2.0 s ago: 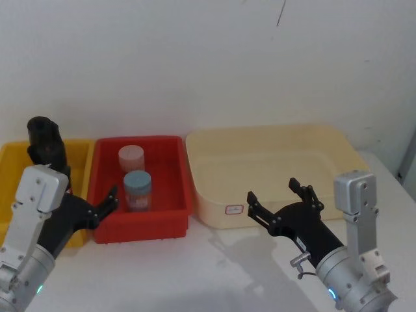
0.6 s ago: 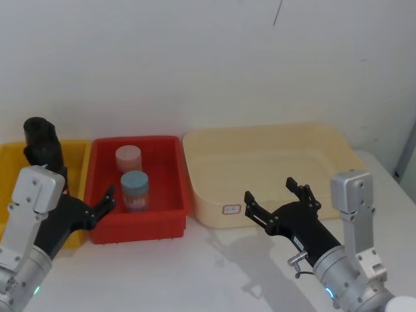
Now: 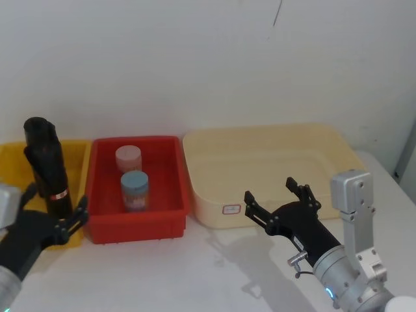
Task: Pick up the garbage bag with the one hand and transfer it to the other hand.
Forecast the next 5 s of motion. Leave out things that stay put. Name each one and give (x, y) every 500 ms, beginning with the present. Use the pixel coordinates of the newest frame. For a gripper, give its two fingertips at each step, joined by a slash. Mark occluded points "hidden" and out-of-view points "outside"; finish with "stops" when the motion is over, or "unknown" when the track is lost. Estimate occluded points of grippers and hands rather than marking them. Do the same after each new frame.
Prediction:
black garbage bag roll: (52, 180) (52, 180) (52, 180) (52, 180) (52, 180) (55, 179) (63, 177) (63, 176) (66, 156) (97, 143) (128, 130)
left gripper: (33, 186)/(84, 198) (0, 191)/(47, 202) (8, 182)/(55, 193) (17, 173)/(64, 183) (28, 163)/(73, 170) (35, 153)/(82, 163) (50, 154)/(80, 160) (50, 152)/(80, 158) (52, 131)/(84, 136) (83, 118)/(114, 123) (114, 105)/(144, 109)
right gripper: (248, 195)/(290, 181) (248, 195)/(290, 181) (248, 195)/(290, 181) (248, 195)/(290, 181) (248, 195)/(290, 181) (249, 195)/(291, 181) (251, 196)/(293, 182) (251, 196)/(293, 182) (239, 190)/(278, 174) (225, 182)/(261, 162) (212, 173)/(244, 150)

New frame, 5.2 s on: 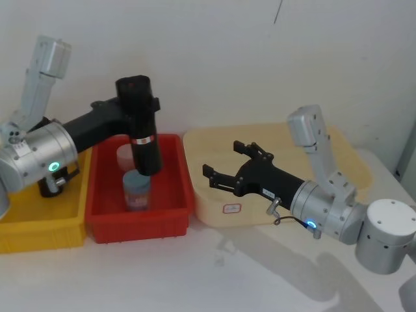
black garbage bag roll: (140, 125) (160, 128) (174, 130) (180, 132) (181, 135) (181, 138) (181, 135) (185, 131) (198, 126) (220, 125) (256, 123)
left gripper: (126, 99)/(156, 104) (146, 101)/(175, 106) (161, 103)/(189, 108) (166, 104)/(194, 109) (167, 108)/(195, 114) (168, 111)/(196, 117) (165, 110)/(199, 119) (163, 110)/(195, 122) (150, 106)/(177, 118) (117, 98)/(150, 106) (95, 99)/(130, 106)
right gripper: (206, 170)/(237, 146) (191, 175)/(223, 149) (180, 176)/(212, 151) (174, 170)/(207, 151) (169, 163)/(200, 148) (168, 157)/(192, 146) (168, 153)/(191, 144) (173, 149)/(196, 139) (187, 143)/(209, 133) (209, 139)/(232, 131) (245, 136)/(268, 130)

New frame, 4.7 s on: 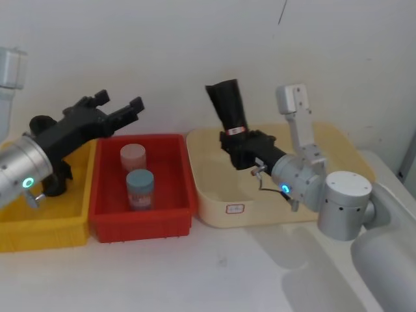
black garbage bag roll: (233, 124) (272, 123) (281, 170) stops
left gripper: (104, 96)/(138, 103) (89, 101)/(124, 107) (88, 105)/(123, 112) (85, 107)/(121, 113) (84, 107)/(120, 113) (84, 107)/(120, 113) (84, 107)/(120, 113) (84, 107)/(120, 113) (84, 107)/(120, 113) (86, 107)/(121, 113) (88, 107)/(123, 113)
right gripper: (222, 137)/(245, 130) (260, 135)/(283, 129) (272, 136)/(307, 128) (261, 137)/(296, 127) (228, 144)/(262, 128) (193, 157)/(226, 136) (165, 171)/(198, 147) (136, 185)/(171, 159) (123, 190)/(156, 165) (121, 192)/(154, 166) (125, 193)/(153, 169)

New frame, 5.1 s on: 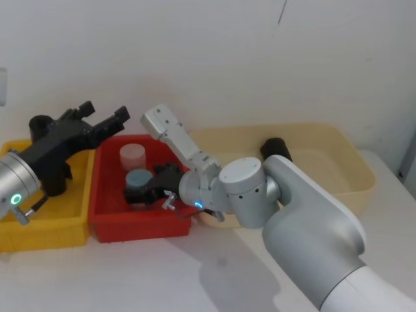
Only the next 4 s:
small jar with blue lid: (139, 190) (142, 188) (147, 174) (168, 137) (211, 108) (224, 179) (209, 194) stops
right gripper: (126, 193)/(153, 170) (129, 189)/(152, 171) (135, 170)/(157, 157) (158, 128)/(180, 120) (203, 98)/(224, 94) (233, 102)/(265, 101) (226, 99)/(261, 97) (214, 115)/(248, 106) (195, 145)/(227, 126)

